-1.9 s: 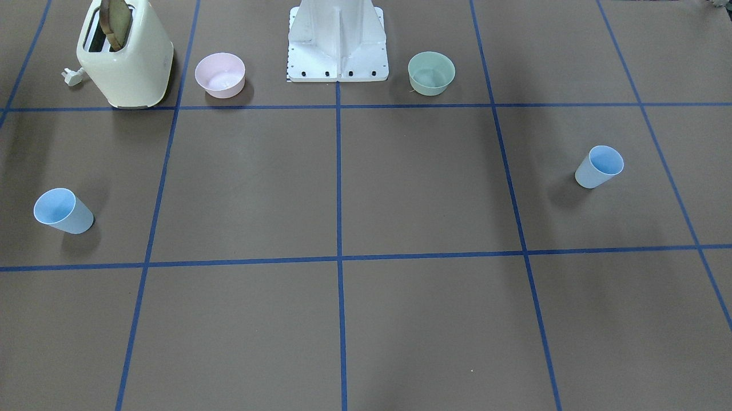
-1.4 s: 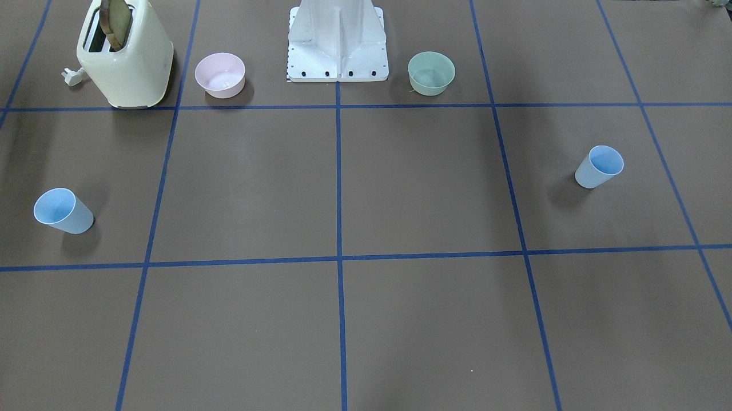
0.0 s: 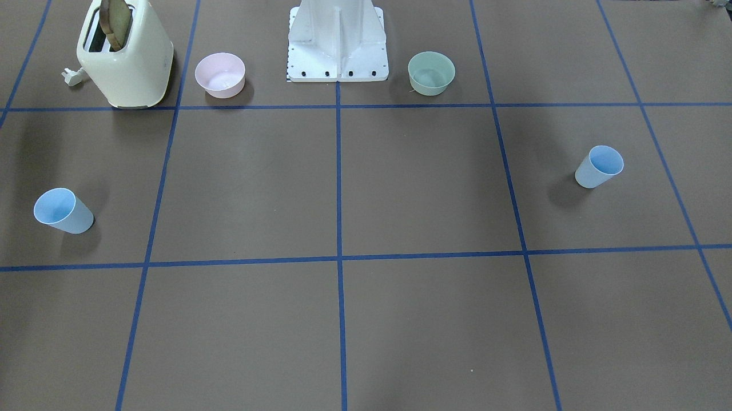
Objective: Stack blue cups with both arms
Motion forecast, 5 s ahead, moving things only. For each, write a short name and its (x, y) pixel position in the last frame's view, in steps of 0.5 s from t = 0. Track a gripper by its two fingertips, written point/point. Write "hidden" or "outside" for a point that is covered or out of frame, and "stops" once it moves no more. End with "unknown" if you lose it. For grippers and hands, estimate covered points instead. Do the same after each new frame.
light blue cup: (598, 167) (598, 167) (598, 167) (598, 167) (598, 167) (580, 168) (523, 173) (467, 178) (372, 170) (342, 169) (337, 172)
robot's left gripper: outside outside/(718, 158) (687, 170)/(645, 163) (657, 164)/(619, 156) (635, 165)/(615, 160) (619, 163)/(618, 163) (589, 167)/(589, 167) (505, 177)/(505, 177) (390, 162)/(389, 162) (349, 166)/(348, 166) (348, 169)/(348, 169)

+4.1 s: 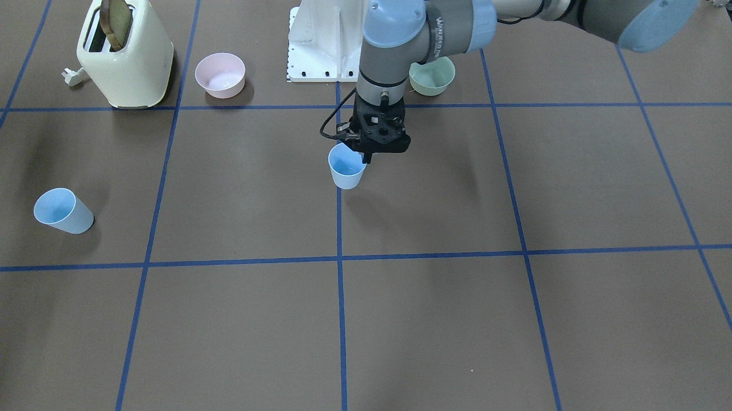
light blue cup: (347, 167) (341, 170) (336, 172) stops
robot's left gripper: (371, 161)/(370, 161) (348, 168)/(347, 168) (349, 169)/(349, 169) (352, 171)/(352, 171) (353, 170)/(352, 170) (358, 171)/(357, 171) (378, 167)/(351, 166) (490, 167)/(444, 160) (702, 183)/(646, 172) outside outside
robot's right gripper: outside outside outside outside outside outside outside outside outside (22, 197)/outside (55, 195)/(10, 211)

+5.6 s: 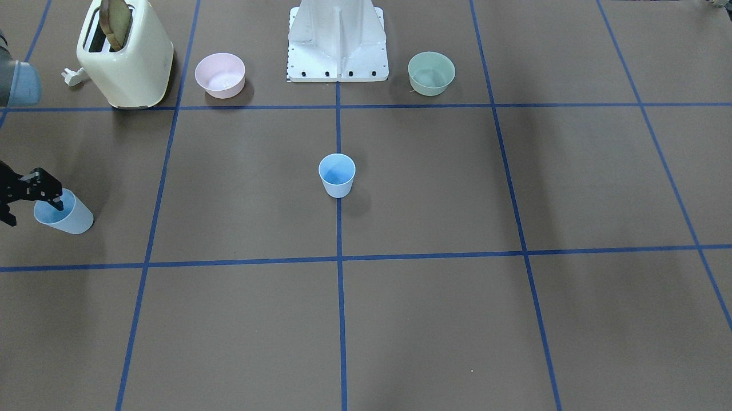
light blue cup: (64, 211) (64, 211) (83, 212) (125, 206) (225, 179) (321, 154) (330, 157) (337, 160) (336, 166) stops
robot's right gripper: (76, 208)/(37, 221) (63, 215)/(57, 217) (71, 212)/(69, 213) (108, 217)/(107, 218) (215, 186)/(214, 186) (304, 153)/(303, 153) (323, 153)/(322, 153) (321, 156)/(320, 156) (320, 161)/(315, 160) (331, 171)/(290, 167) (262, 211)/(210, 211)

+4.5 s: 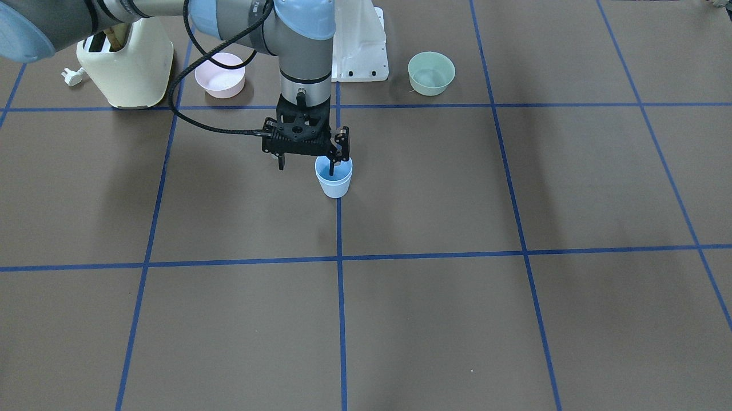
robot's right gripper: (329, 173)/(287, 169) (252, 215)/(199, 216) (46, 255)/outside outside outside outside outside outside outside outside outside

